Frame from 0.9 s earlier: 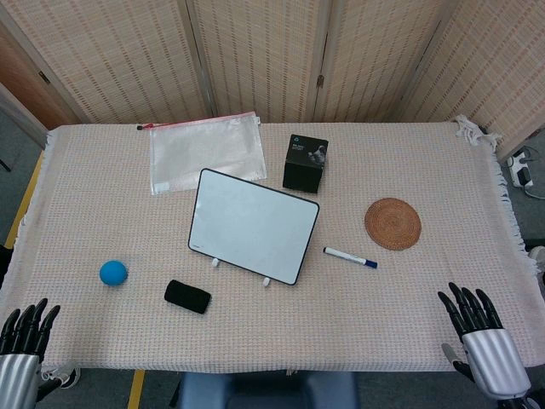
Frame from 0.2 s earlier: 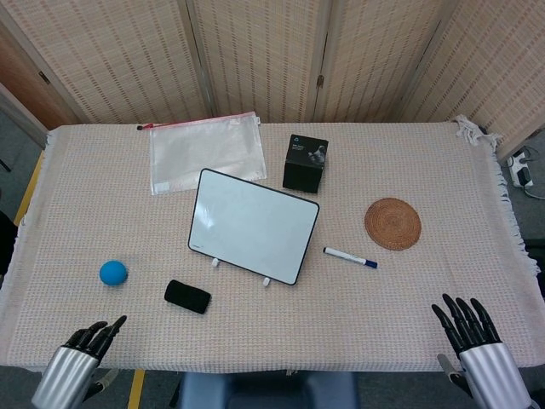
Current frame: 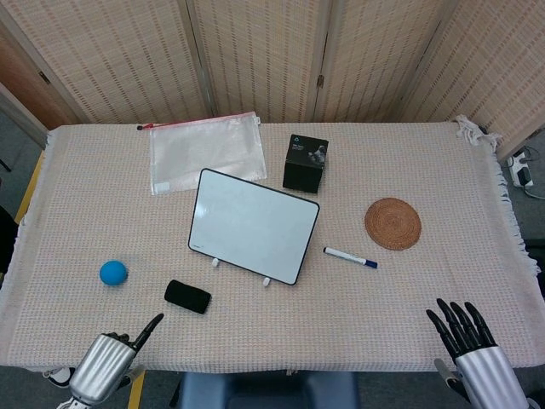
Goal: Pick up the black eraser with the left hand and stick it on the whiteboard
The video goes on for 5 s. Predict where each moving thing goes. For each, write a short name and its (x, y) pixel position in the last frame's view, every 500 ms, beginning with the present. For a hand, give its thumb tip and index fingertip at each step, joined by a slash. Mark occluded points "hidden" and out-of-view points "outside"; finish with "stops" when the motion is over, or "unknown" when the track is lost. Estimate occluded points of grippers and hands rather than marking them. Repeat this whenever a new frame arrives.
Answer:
black eraser: (187, 297) (187, 297) (187, 297) (187, 297) (186, 299) (192, 296) (191, 298) (214, 271) (232, 248) (243, 236) (251, 234)
black smartphone: hidden hidden hidden (22, 257) (50, 229) (9, 210) (1, 216) (2, 228) (3, 235) hidden hidden
left robot hand: (143, 366)/(163, 314) (167, 331)/(186, 292) (175, 314)/(191, 285) (180, 306)/(192, 278) (179, 307)/(191, 279) (183, 303)/(195, 275) (182, 306)/(194, 278) (204, 280)/(214, 254) (221, 259)/(230, 233) (235, 249)/(242, 223) (243, 249)/(253, 216)
right robot hand: (437, 360)/(427, 310) (443, 359)/(437, 308) (448, 355)/(444, 303) (448, 356)/(444, 305) (449, 356)/(445, 305) (447, 357)/(443, 306) (446, 359)/(441, 308) (448, 356)/(444, 304) (451, 352)/(449, 299) (456, 348)/(456, 295) (459, 348)/(461, 294)
person's right hand: outside outside outside (4, 247)/(31, 258) (38, 218)/(59, 219) (1, 210)/(13, 209) outside outside outside outside outside
person's left hand: outside outside outside outside (32, 171)/(40, 166) (14, 186)/(21, 182) (10, 188)/(17, 185) (11, 187)/(18, 184) (11, 184)/(18, 180) (14, 175)/(21, 172) (17, 178)/(26, 175)

